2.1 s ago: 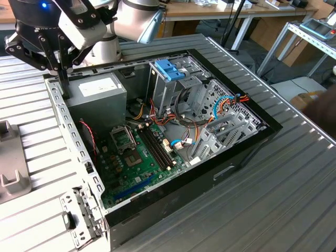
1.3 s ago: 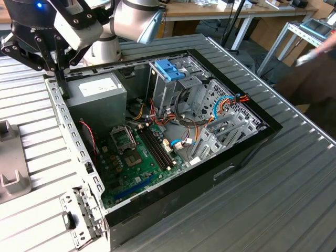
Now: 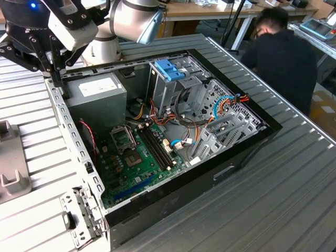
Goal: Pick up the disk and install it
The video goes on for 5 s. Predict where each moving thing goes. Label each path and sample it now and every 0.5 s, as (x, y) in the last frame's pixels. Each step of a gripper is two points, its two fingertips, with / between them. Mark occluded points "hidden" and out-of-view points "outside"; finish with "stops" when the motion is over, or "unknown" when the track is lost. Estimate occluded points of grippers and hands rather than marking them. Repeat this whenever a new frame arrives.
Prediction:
gripper: (62, 87)/(62, 87) (61, 88)/(61, 88) (60, 88)/(60, 88) (59, 88)/(59, 88) (58, 88)/(58, 88) (57, 89)/(57, 89) (52, 90)/(52, 90) (48, 91)/(48, 91) (47, 91)/(47, 91) stops

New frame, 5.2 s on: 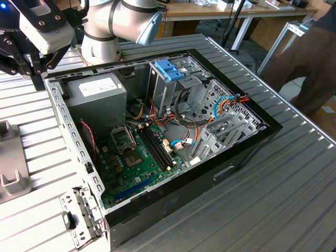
gripper: (45, 91)/(45, 91) (44, 92)/(44, 92) (42, 92)/(42, 92) (41, 92)/(41, 92) (40, 92)/(40, 92) (40, 92)/(39, 92) (39, 93)/(39, 93) (38, 93)/(38, 93) stops

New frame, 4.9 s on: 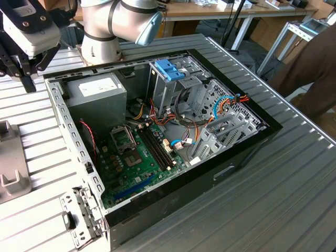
gripper: (36, 93)/(36, 93) (35, 93)/(35, 93) (34, 94)/(34, 94) (33, 94)/(33, 94) (32, 94)/(32, 94) (31, 94)/(31, 94) (29, 95)/(29, 95) (29, 95)/(28, 95) (27, 95)/(27, 95) stops

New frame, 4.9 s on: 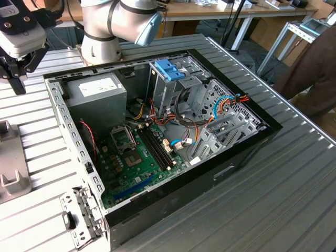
gripper: (25, 95)/(25, 96) (24, 96)/(24, 96) (23, 96)/(23, 96) (23, 96)/(22, 96) (22, 96)/(21, 96) (20, 97)/(20, 97) (18, 97)/(18, 97) (17, 97)/(17, 97) (16, 98)/(16, 98) stops

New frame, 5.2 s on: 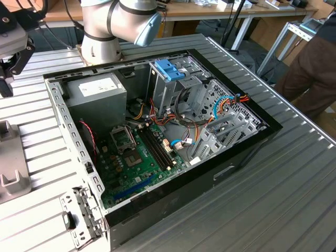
gripper: (13, 98)/(13, 98) (12, 98)/(12, 99) (10, 99)/(10, 99) (9, 99)/(9, 99) (8, 99)/(8, 99) (7, 100)/(7, 100) (6, 100)/(5, 100) (4, 100)/(4, 100) (2, 101)/(2, 101) (0, 101)/(0, 101) outside

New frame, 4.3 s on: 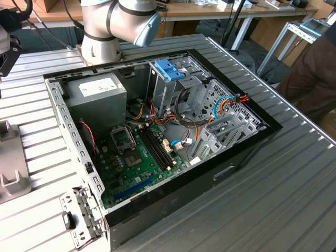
gripper: (1, 101)/(1, 101) outside outside outside outside outside outside outside outside outside outside

